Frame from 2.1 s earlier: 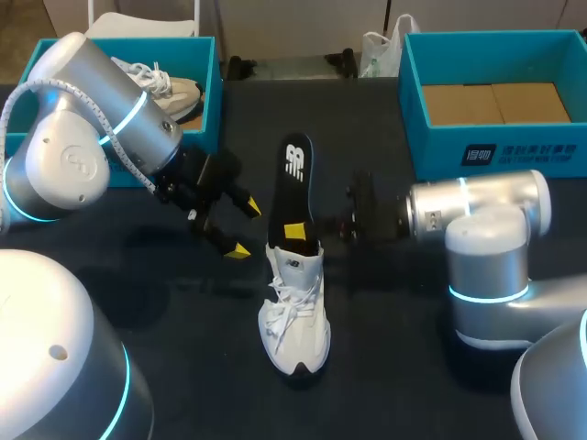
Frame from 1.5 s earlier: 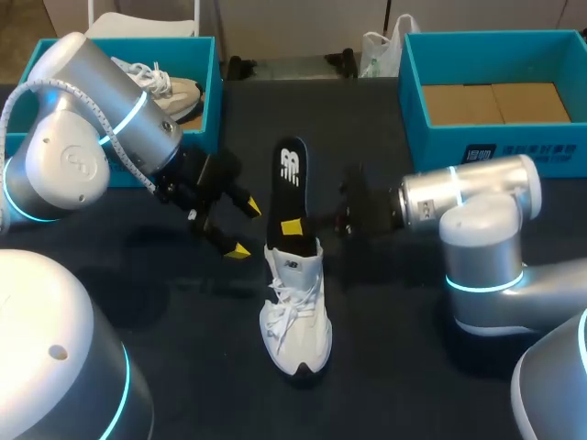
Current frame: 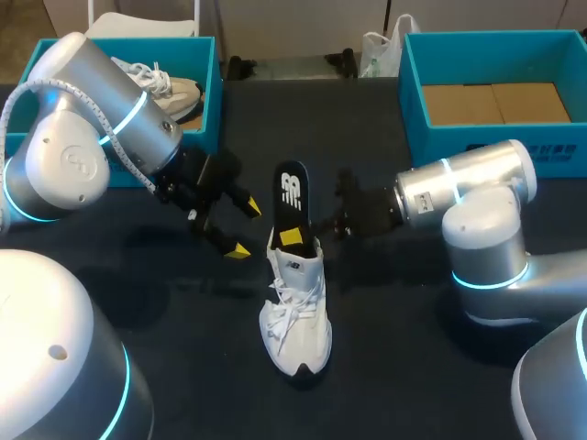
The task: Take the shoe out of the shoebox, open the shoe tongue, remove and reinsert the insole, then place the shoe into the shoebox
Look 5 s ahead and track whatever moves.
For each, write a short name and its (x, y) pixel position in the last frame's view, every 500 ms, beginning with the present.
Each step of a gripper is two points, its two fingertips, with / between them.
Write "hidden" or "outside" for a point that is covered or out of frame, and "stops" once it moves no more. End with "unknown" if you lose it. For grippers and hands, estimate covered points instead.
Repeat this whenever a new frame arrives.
black insole with white logo: (293, 247) (293, 256) (294, 257) (293, 261) (293, 269) (297, 269) (296, 274) (295, 279) (297, 279) (297, 281) (296, 289)
robot's right gripper: (282, 242)/(282, 242) (281, 254)/(282, 252) (285, 243)/(289, 239) (287, 252)/(287, 252) (283, 257)/(286, 255) (289, 245)/(292, 242) (288, 250)/(288, 249) (284, 257)/(285, 256) (287, 247)/(290, 245) (291, 243)/(291, 243) (287, 262)/(288, 261)

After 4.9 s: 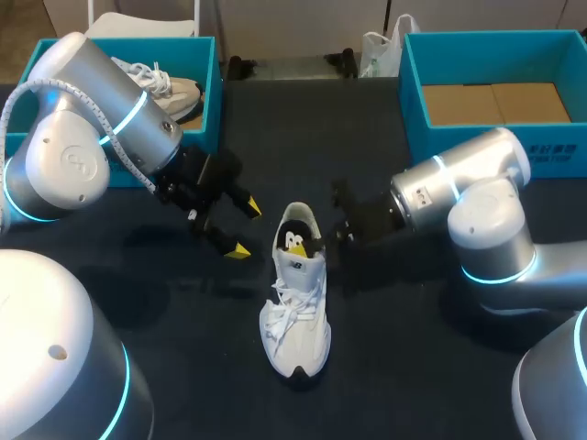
robot's left gripper: (255, 219)/(247, 254) (255, 219)/(247, 254) (255, 219)/(247, 254) (255, 219)/(247, 254) (255, 219)/(247, 254) (255, 219)/(247, 254) (255, 218)/(247, 254) (239, 188)/(228, 224) (224, 164)/(213, 201) (217, 161)/(205, 200) (202, 144)/(194, 185)
robot's right gripper: (287, 260)/(287, 260) (286, 253)/(288, 252) (282, 246)/(285, 243) (281, 235)/(285, 232) (286, 217)/(289, 213) (293, 188)/(296, 182) (325, 182)/(329, 179) (351, 191)/(351, 191) (347, 184)/(347, 184) (343, 171)/(343, 171) (341, 166)/(341, 166)

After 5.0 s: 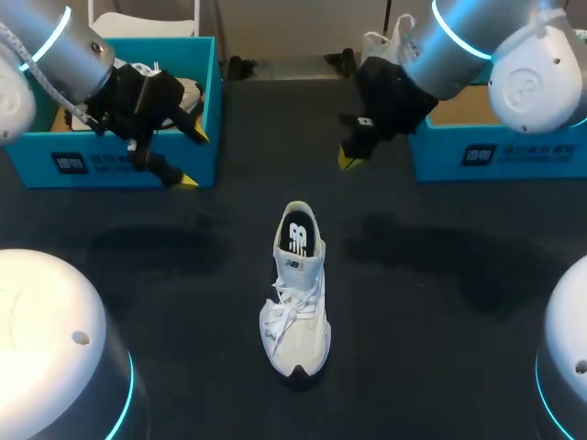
robot's left gripper: (202, 144)/(194, 185) (182, 123)/(179, 162) (164, 114)/(164, 150) (162, 108)/(156, 140) stops
robot's right gripper: (341, 166)/(341, 166) (340, 167)/(340, 167) (338, 175)/(338, 175) (325, 190)/(325, 190) (313, 204)/(313, 204) (305, 224)/(305, 224) (301, 249)/(301, 249) (301, 261)/(301, 261) (301, 254)/(301, 254) (298, 250)/(298, 250) (291, 238)/(291, 238)

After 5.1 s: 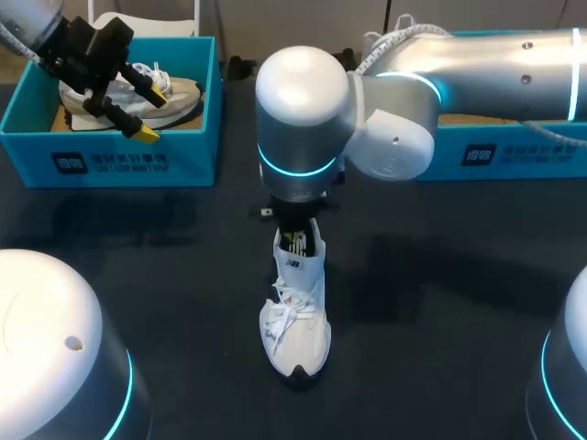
robot's right gripper: (291, 234)/(291, 234) (293, 235)/(293, 235) (290, 244)/(290, 244) (294, 228)/(294, 228) (298, 231)/(298, 231) (294, 247)/(294, 247) (294, 261)/(294, 261) (296, 255)/(296, 255) (295, 239)/(295, 239) (296, 249)/(296, 249) (296, 256)/(296, 256)

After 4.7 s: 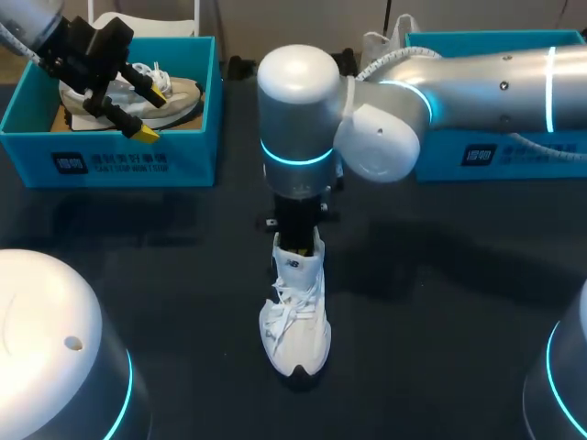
robot's right gripper: (296, 256)/(296, 256) (293, 255)/(293, 255) (293, 260)/(293, 260) (286, 267)/(315, 268) (274, 269)/(323, 270) (271, 270)/(321, 271) (268, 275)/(321, 277) (261, 282)/(317, 285) (280, 285)/(303, 286) (291, 274)/(307, 274) (298, 268)/(311, 267)

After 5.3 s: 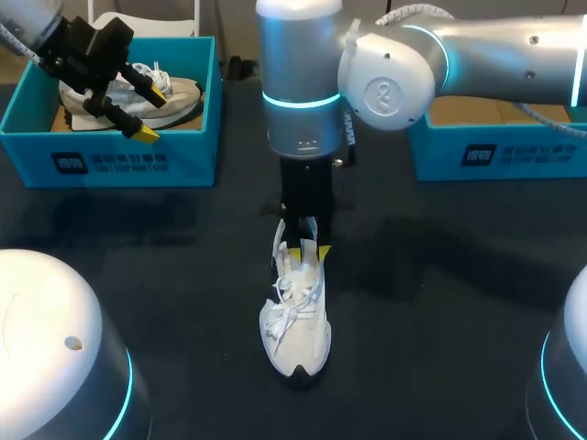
white sneaker: (296, 293) (296, 293) (296, 293) (296, 293) (296, 293) (296, 293) (297, 293) (297, 293) (297, 292) (285, 278) (291, 243)
black insole with white logo: (296, 300) (296, 300) (296, 300) (296, 300) (296, 300) (296, 300) (297, 299) (297, 299) (297, 299) (286, 285) (292, 249)
robot's right gripper: (301, 262)/(317, 261) (307, 254)/(321, 252) (296, 236)/(315, 229) (282, 222)/(315, 189) (289, 222)/(302, 181) (286, 230)/(294, 192) (298, 235)/(300, 197) (302, 229)/(304, 204) (297, 226)/(299, 210) (295, 218)/(296, 214) (305, 184)/(306, 180)

